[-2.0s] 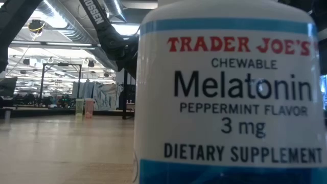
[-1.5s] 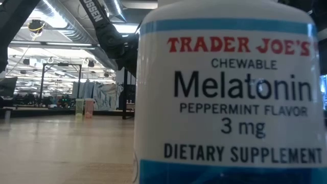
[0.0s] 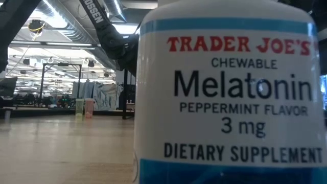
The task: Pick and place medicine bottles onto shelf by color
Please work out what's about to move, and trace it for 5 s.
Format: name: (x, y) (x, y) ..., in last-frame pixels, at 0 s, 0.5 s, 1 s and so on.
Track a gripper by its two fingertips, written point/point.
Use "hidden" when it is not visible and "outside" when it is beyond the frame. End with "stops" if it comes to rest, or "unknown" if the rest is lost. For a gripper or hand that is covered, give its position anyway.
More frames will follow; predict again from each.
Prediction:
robot's left gripper: (173, 102)/(173, 102) (174, 102)/(174, 102) (171, 101)/(171, 101) (173, 97)/(173, 97) (161, 80)/(161, 80) (133, 52)/(133, 52) (114, 45)/(114, 45) (98, 31)/(98, 31) (76, 17)/(76, 17) (66, 11)/(66, 11) (66, 11)/(66, 11)
robot's right gripper: (226, 34)/(220, 40) (226, 34)/(220, 40) (226, 34)/(220, 40) (223, 35)/(219, 41) (221, 34)/(217, 40) (224, 25)/(217, 32) outside/(239, 2) outside outside outside outside

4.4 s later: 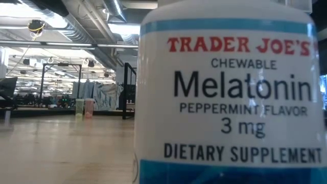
white melatonin bottle: (230, 100) (230, 100) (228, 99) (227, 99) (219, 98) (204, 98) (192, 98) (190, 98) (193, 98) (182, 98) (158, 98)
robot's right gripper: outside outside outside outside/(182, 13) outside outside outside/(157, 2) outside outside outside outside

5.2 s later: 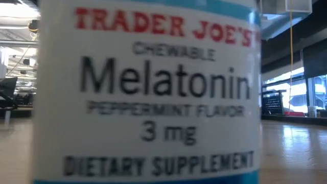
white melatonin bottle: (148, 98) (131, 97) (122, 97) (122, 97) (121, 97) (121, 97) (115, 100) (108, 103) (110, 103) (118, 101) (123, 100)
robot's left gripper: (66, 12)/(66, 12) (66, 12)/(66, 12) (60, 12)/(60, 12) (60, 12)/(60, 12) (60, 12)/(60, 12) (56, 12)/(56, 12) stops
robot's right gripper: outside outside outside/(166, 11) outside outside outside outside outside outside outside outside/(101, 6)

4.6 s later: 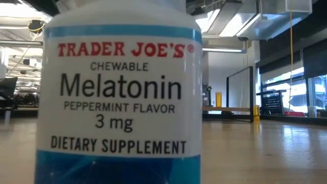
white melatonin bottle: (120, 100) (124, 100) (122, 100) (120, 101) (119, 91) (117, 66) (116, 42) (128, 64) (139, 79) (143, 86) (146, 92)
robot's left gripper: (56, 12)/(56, 12) (56, 12)/(56, 12) (54, 12)/(54, 12) (54, 12)/(54, 12) (54, 12)/(54, 12) (54, 12)/(54, 12) (53, 12)/(53, 12) (61, 18)/(61, 18) (89, 1)/(89, 1) (91, 12)/(91, 12) (96, 19)/(96, 19)
robot's right gripper: outside outside/(101, 19) outside/(106, 36) outside/(108, 30) (112, 4)/(105, 42) (96, 14)/(93, 39) (115, 7)/(110, 21) (127, 47)/(124, 51) (138, 64)/(135, 65) (141, 67)/(138, 67) (147, 81)/(143, 81)

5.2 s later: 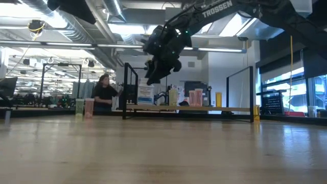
robot's right gripper: (146, 80)/(143, 80) (145, 78)/(141, 78) (144, 80)/(140, 80) (143, 82)/(139, 81) (143, 84)/(139, 83) (142, 84)/(139, 83) (142, 85)/(139, 84) (141, 84)/(139, 84) (141, 84)/(139, 84) (141, 84)/(138, 83) (138, 84)/(137, 83)

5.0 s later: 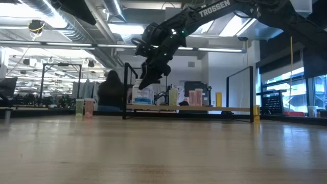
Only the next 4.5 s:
robot's right gripper: (138, 84)/(137, 83) (137, 83)/(137, 83) (136, 83)/(139, 84) (136, 82)/(140, 84) (135, 82)/(141, 85) (135, 77)/(140, 81) (140, 70)/(146, 72) (153, 53)/(158, 54) (182, 38)/(189, 40) (229, 28)/(224, 35)

